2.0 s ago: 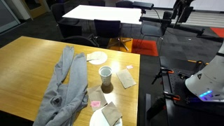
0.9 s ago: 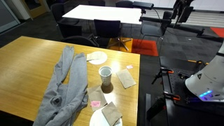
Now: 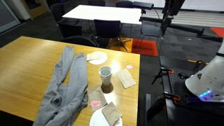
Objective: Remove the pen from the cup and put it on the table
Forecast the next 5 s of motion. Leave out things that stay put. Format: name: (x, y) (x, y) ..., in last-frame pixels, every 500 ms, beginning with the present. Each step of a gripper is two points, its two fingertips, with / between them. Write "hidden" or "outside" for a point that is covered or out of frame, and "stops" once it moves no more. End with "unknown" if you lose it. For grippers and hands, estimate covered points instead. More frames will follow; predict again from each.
gripper: (163, 13)/(165, 22) (151, 14)/(149, 22) (139, 18)/(133, 24) (129, 27)/(120, 31) (121, 36)/(110, 41) (116, 45)/(105, 51) (115, 52)/(104, 59) (115, 53)/(104, 59) (115, 54)/(105, 59) (115, 57)/(103, 61) (114, 59)/(101, 61)

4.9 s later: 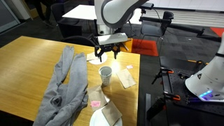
gripper: (114, 58)/(101, 61) (115, 59)/(102, 62) (115, 60)/(103, 62) (115, 61)/(103, 63) (112, 63)/(106, 64) (112, 65)/(108, 66) (111, 67)/(107, 68) (110, 68)/(105, 69) (108, 69)/(104, 70) (108, 70)/(104, 71) (108, 71)/(104, 72)

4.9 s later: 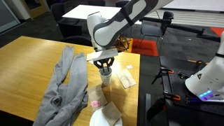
green-capped pen: (106, 79) (106, 79) (106, 79) (106, 79) (106, 79) (106, 79) (106, 79) (106, 79) (106, 79) (105, 77) (105, 72)
gripper: (108, 71)/(104, 72) (108, 72)/(104, 73) (108, 73)/(104, 74) (107, 74)/(104, 75) (107, 74)/(103, 75) (107, 74)/(103, 75) (108, 75)/(104, 76) (107, 76)/(105, 77) (107, 76)/(105, 77) (106, 73)/(104, 74) (106, 68)/(104, 69)

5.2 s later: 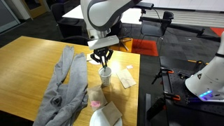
green-capped pen: (105, 70) (105, 65) (112, 61) (117, 57) (119, 54) (119, 52) (118, 53) (119, 53) (119, 53) (122, 50) (123, 51)
gripper: (106, 66)/(103, 67) (107, 60)/(104, 61) (114, 57)/(112, 58) (120, 54)/(117, 54) (122, 50)/(119, 51) (121, 50)/(118, 50) (121, 51)/(120, 51) (122, 51)/(120, 51) (122, 50)/(121, 51) (126, 45)/(125, 46) (127, 47)/(126, 48)

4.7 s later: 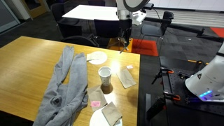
green-capped pen: (123, 50) (123, 53) (123, 54) (122, 54) (119, 53) (116, 54) (115, 58) (113, 58) (110, 58) (109, 57) (109, 57)
gripper: (127, 44)/(126, 45) (126, 49)/(126, 50) (126, 50)/(126, 51) (125, 49)/(125, 50) (124, 49)/(124, 50) (119, 49)/(119, 50) (118, 53)/(118, 54) (118, 56)/(119, 58) (117, 53)/(119, 58) (115, 48)/(118, 54) (118, 43)/(121, 49)

